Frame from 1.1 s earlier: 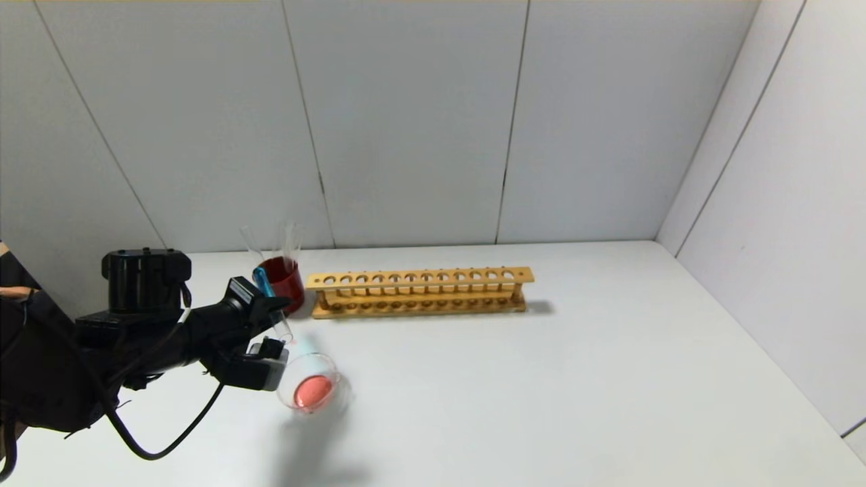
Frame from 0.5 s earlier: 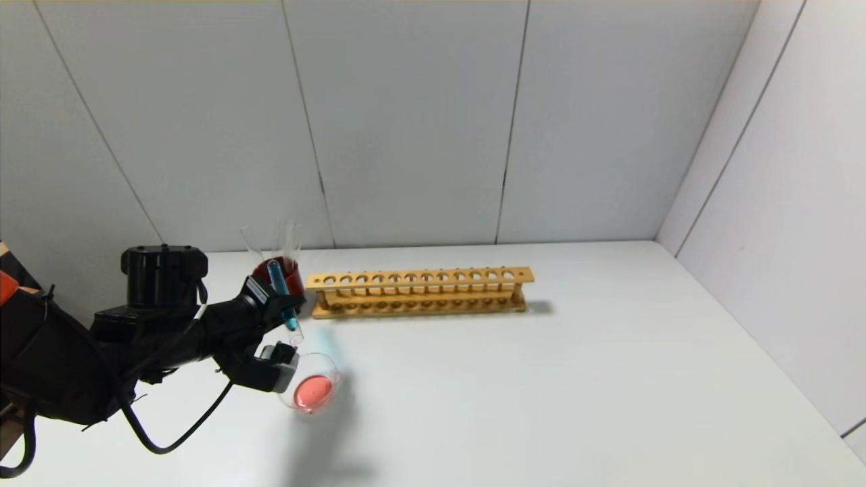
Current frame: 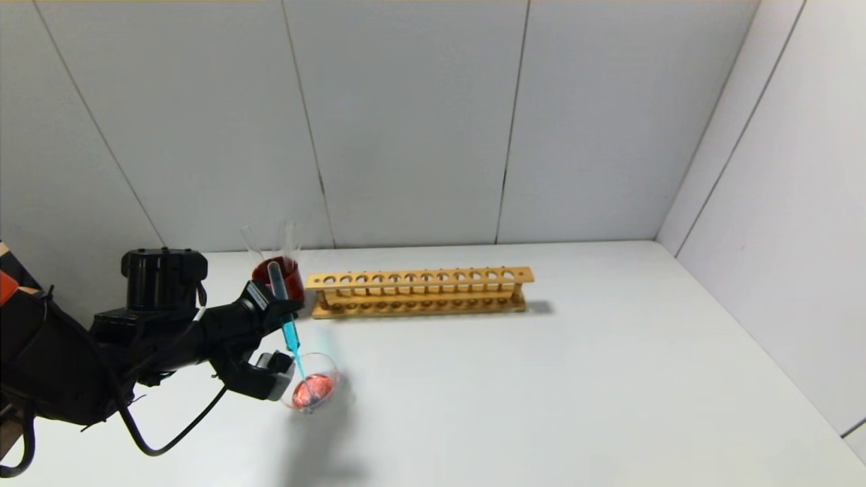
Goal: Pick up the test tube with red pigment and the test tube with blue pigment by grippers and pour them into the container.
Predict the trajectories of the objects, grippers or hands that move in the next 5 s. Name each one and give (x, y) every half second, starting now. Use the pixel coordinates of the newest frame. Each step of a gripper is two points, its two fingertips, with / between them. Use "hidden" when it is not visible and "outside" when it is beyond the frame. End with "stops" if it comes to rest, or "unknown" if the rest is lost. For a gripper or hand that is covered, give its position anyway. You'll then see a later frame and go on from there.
test tube with blue pigment: (284, 307) (284, 307) (283, 299) (286, 290) (286, 285) (284, 274) (285, 262) (285, 250) (274, 247) (248, 212) (214, 185)
robot's left gripper: (300, 310)/(296, 318) (300, 310)/(296, 317) (298, 303)/(294, 310) (300, 293)/(295, 300) (302, 289)/(297, 295) (300, 282)/(295, 287) (301, 261)/(296, 266) (302, 258)/(297, 262) (291, 255)/(287, 262) (229, 199)/(234, 209) (218, 173)/(229, 177)

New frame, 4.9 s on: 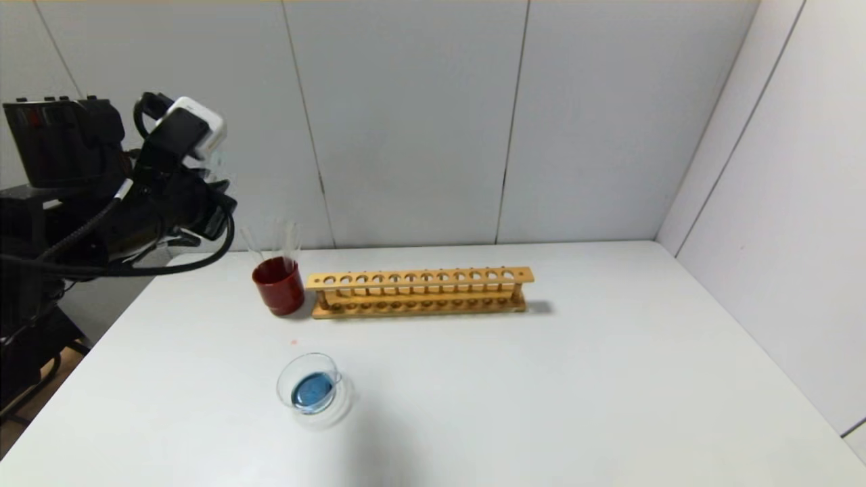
test tube with blue pigment: (212, 179) (219, 204) (229, 234) (242, 256) (252, 265) (255, 269) stops
robot's left gripper: (214, 181)/(225, 188) (217, 193)/(228, 192) (225, 216)/(233, 212) (233, 244)/(242, 241) (245, 247)/(253, 244) (247, 252)/(261, 247) (225, 244)/(274, 229) (161, 190)/(233, 179) outside/(52, 211) outside outside

